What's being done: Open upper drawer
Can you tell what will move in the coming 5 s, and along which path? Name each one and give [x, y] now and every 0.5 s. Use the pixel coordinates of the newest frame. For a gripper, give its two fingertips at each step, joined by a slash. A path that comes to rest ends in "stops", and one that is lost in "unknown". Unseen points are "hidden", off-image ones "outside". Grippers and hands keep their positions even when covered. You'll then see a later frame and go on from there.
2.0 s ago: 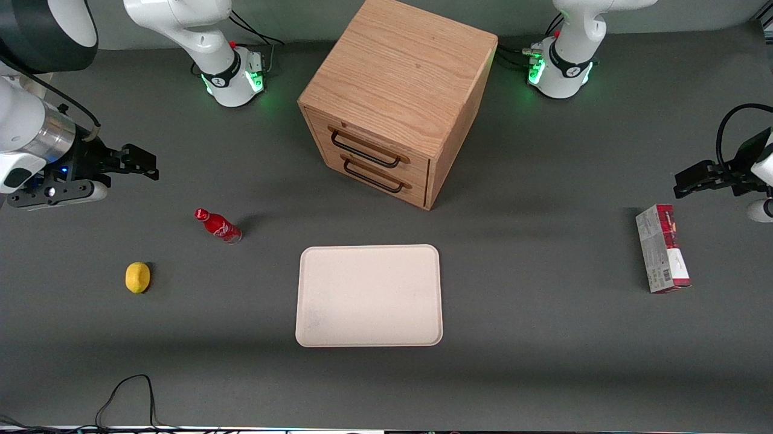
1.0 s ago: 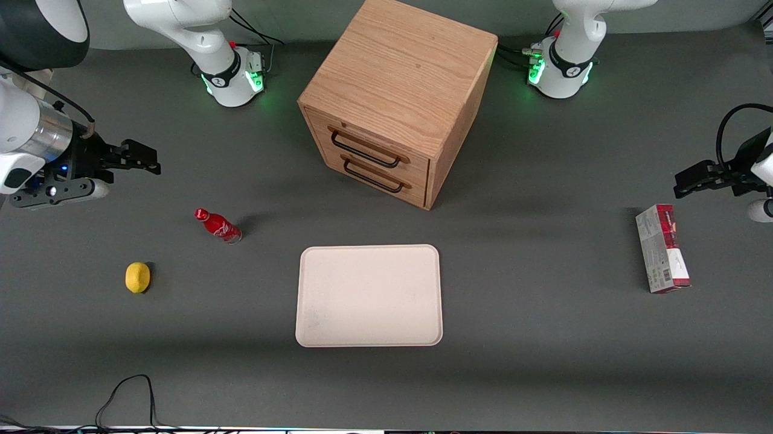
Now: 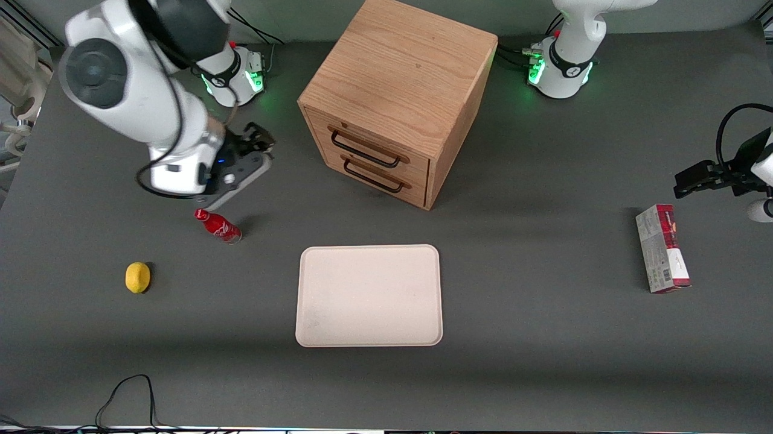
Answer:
gripper: [233, 184]/[268, 157] [286, 180]/[312, 145] [317, 180]/[334, 141] [331, 187]/[346, 147] [340, 191]/[354, 152] [345, 189]/[359, 151] [349, 189]/[362, 152] [354, 187]/[367, 151] [354, 189]/[366, 154] stops

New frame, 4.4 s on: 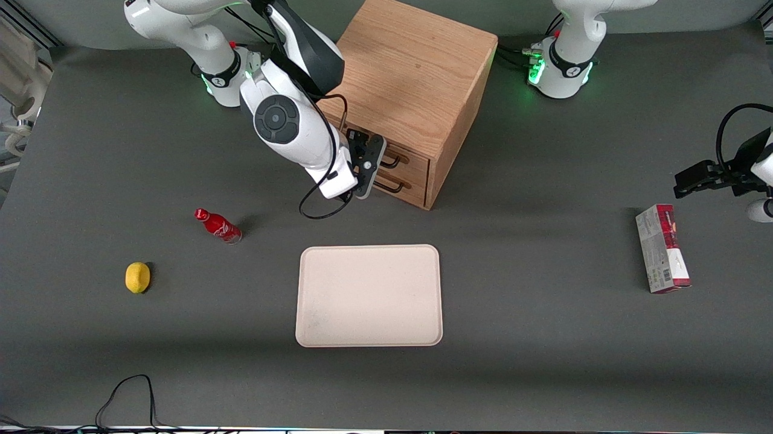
upper wooden drawer: [391, 104] [390, 106] [388, 109] [387, 112] [385, 115] [383, 120] [379, 126] [377, 131] [374, 136] [372, 140] [369, 145]
gripper: [354, 190]/[366, 155] [355, 192]/[367, 157] [353, 195]/[366, 161] [351, 200]/[364, 165] [348, 203]/[361, 168] [344, 208]/[358, 173] [337, 214]/[351, 179] [330, 219]/[345, 184] [328, 225]/[343, 189] [328, 231]/[344, 195] [325, 237]/[342, 202]

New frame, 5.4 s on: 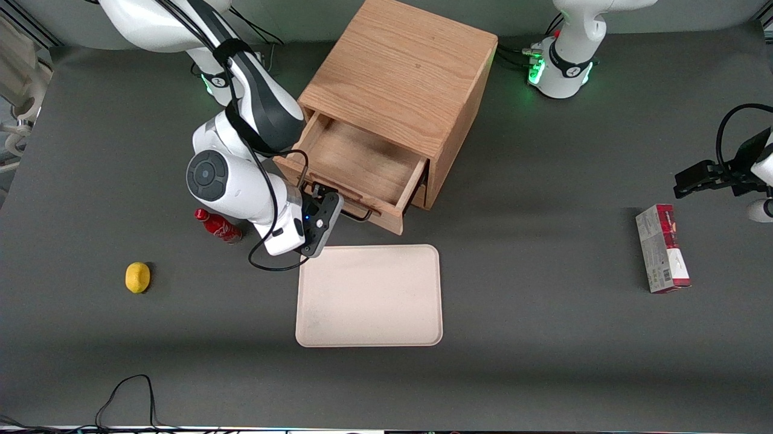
upper wooden drawer: [366, 148] [365, 152] [362, 157] [358, 164] [354, 172] [350, 179] [348, 183] [345, 188] stops
gripper: [321, 244]/[338, 208] [319, 248]/[336, 212] [315, 253]/[333, 218] [311, 260]/[329, 224] [307, 269]/[326, 234] [300, 277]/[320, 243] [297, 280]/[317, 246] [289, 286]/[310, 252] [286, 290]/[307, 255] [284, 288]/[305, 252] [263, 277]/[285, 240]

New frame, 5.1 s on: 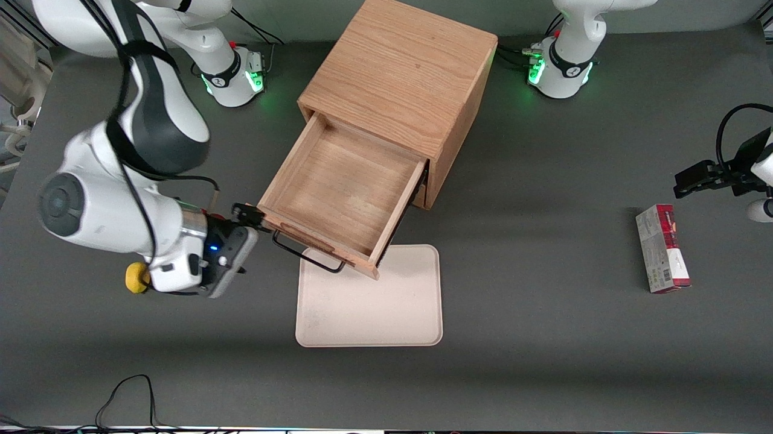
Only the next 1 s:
gripper: [244, 268]/[268, 232] [182, 219]/[215, 191] [137, 193]/[177, 181]

